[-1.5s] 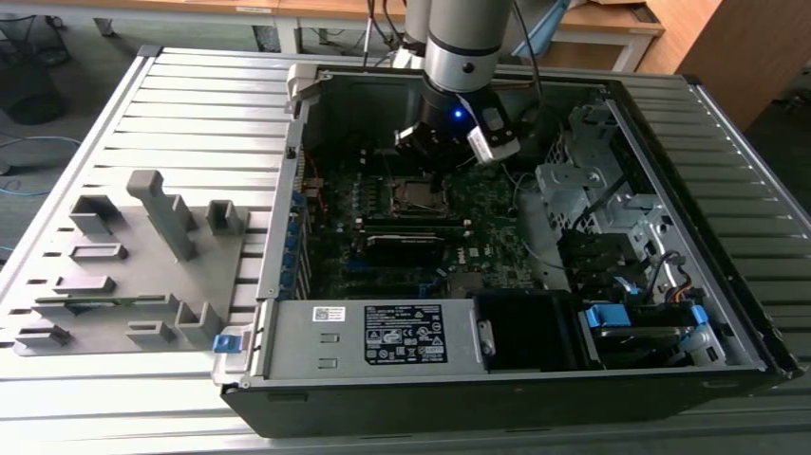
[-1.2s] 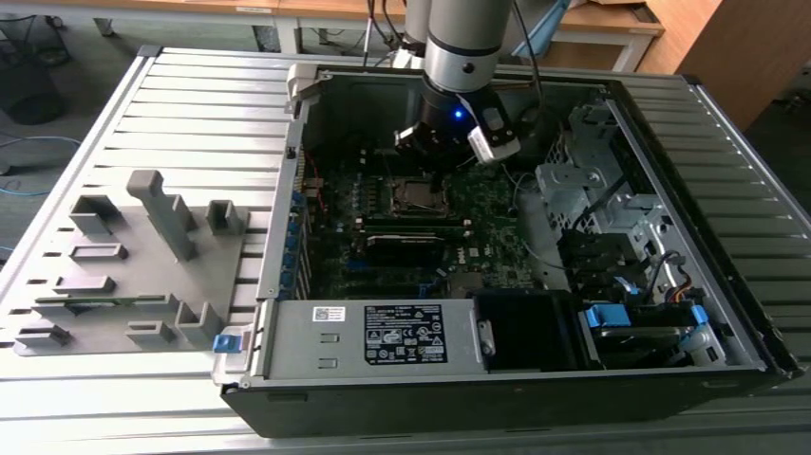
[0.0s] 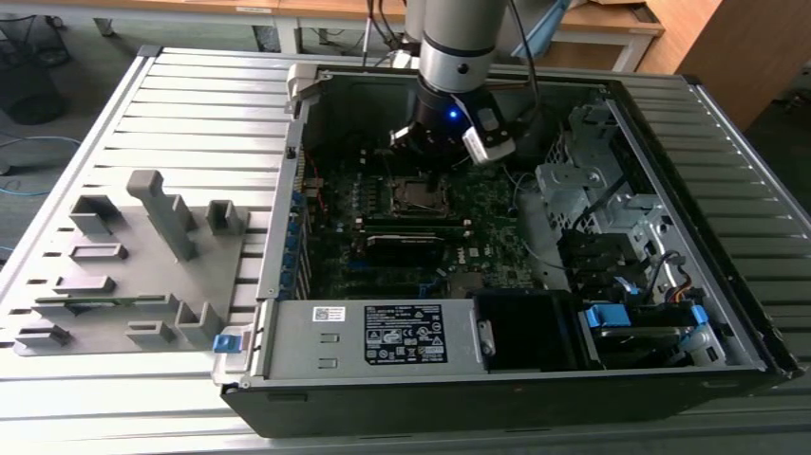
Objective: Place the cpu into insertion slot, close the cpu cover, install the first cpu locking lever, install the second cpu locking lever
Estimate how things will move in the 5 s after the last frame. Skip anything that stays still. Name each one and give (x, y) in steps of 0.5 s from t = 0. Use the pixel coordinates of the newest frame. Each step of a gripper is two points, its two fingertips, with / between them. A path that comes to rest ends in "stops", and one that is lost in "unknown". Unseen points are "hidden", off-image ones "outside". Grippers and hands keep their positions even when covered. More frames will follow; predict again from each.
gripper: (432, 190)/(432, 190) (430, 190)/(430, 190) (429, 191)/(429, 191) (425, 191)/(425, 191) (421, 191)/(421, 191) (413, 192)/(413, 192) (405, 194)/(405, 194) stops

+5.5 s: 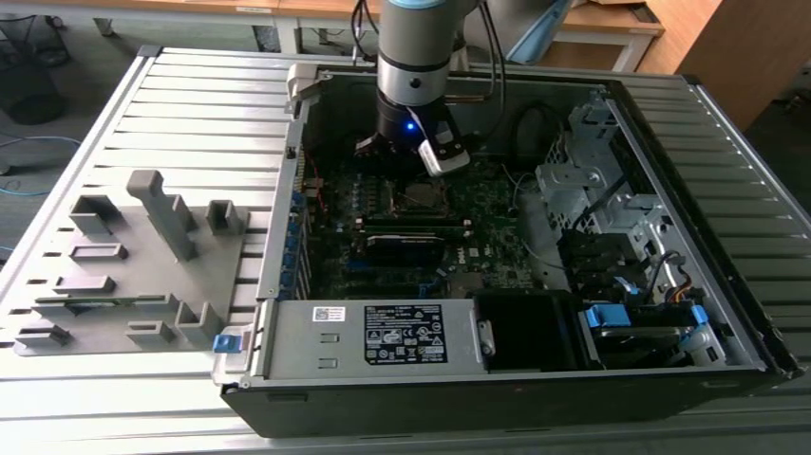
gripper: (401, 198)/(401, 198) (402, 196)/(402, 196) (402, 191)/(402, 191) (402, 190)/(402, 190) (404, 190)/(404, 190) (414, 190)/(414, 190) (422, 190)/(421, 190) stops

